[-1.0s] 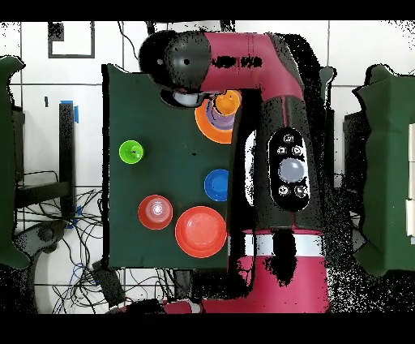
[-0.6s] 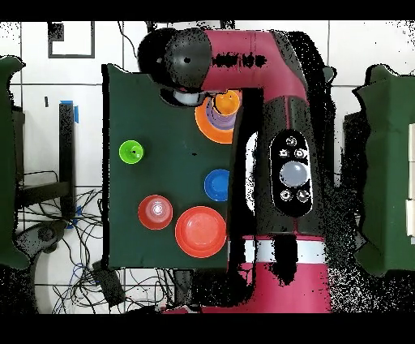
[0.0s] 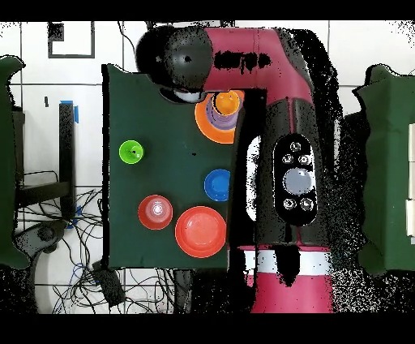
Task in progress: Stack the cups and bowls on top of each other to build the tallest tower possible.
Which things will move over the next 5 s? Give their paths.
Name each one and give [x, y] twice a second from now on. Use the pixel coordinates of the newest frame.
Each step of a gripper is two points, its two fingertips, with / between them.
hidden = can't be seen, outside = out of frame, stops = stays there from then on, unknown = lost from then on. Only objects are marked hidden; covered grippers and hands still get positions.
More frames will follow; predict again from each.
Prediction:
gripper: [194, 73]/[210, 78] [194, 71]/[210, 76] [195, 73]/[211, 77] [203, 79]/[218, 83] [207, 86]/[221, 90] [208, 95]/[222, 99] [209, 97]/[223, 101] [209, 101]/[223, 106] [208, 106]/[222, 111] [205, 110]/[219, 115] [208, 114]/[222, 118]

